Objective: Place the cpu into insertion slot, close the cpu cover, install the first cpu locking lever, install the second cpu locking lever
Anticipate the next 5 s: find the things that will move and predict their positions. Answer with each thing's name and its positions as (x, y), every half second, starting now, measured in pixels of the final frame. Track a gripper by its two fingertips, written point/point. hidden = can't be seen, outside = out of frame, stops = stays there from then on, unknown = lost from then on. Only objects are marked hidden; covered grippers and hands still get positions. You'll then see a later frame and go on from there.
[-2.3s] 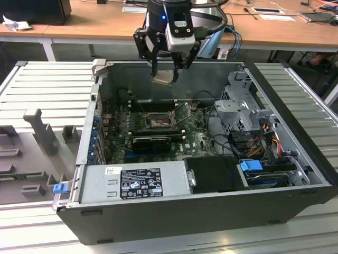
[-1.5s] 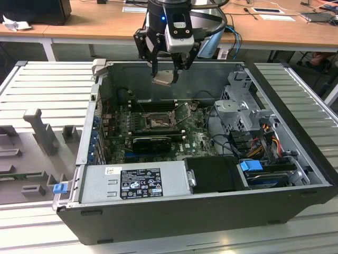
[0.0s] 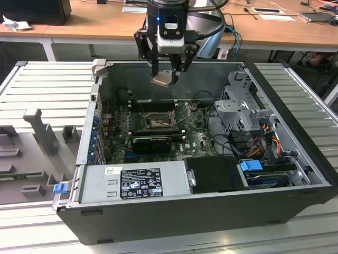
gripper: (173, 83)/(157, 77) (173, 84)/(157, 77) (173, 84)/(158, 77) (173, 86)/(158, 79) (173, 86)/(158, 79) (173, 87)/(159, 80) (173, 88)/(159, 80) stops

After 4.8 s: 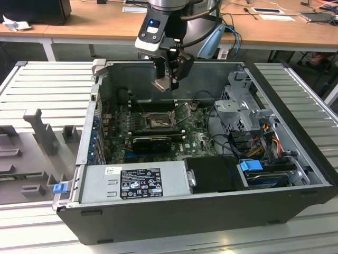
silver CPU chip: (164, 84) (164, 84) (165, 84) (165, 85) (165, 85) (165, 86) (166, 87) (166, 89) (166, 91) stops
gripper: (173, 90)/(162, 80) (173, 90)/(162, 81) (172, 91)/(163, 81) (172, 91)/(163, 81) (172, 92)/(164, 81) (171, 93)/(165, 82) (170, 94)/(166, 83) (170, 96)/(167, 85) (170, 99)/(167, 87) stops

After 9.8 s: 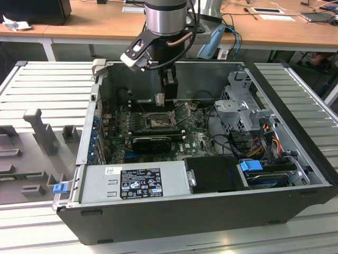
silver CPU chip: (165, 99) (165, 100) (165, 101) (165, 103) (164, 106) (164, 108) (164, 110) (163, 112) (162, 114) (162, 115) (161, 117)
gripper: (168, 107)/(166, 96) (168, 108)/(167, 97) (168, 108)/(167, 97) (168, 110)/(167, 98) (167, 114)/(166, 102) (167, 116)/(165, 105) (166, 118)/(165, 106) (166, 119)/(165, 107) (166, 121)/(164, 110) (165, 120)/(163, 109) (162, 124)/(161, 113)

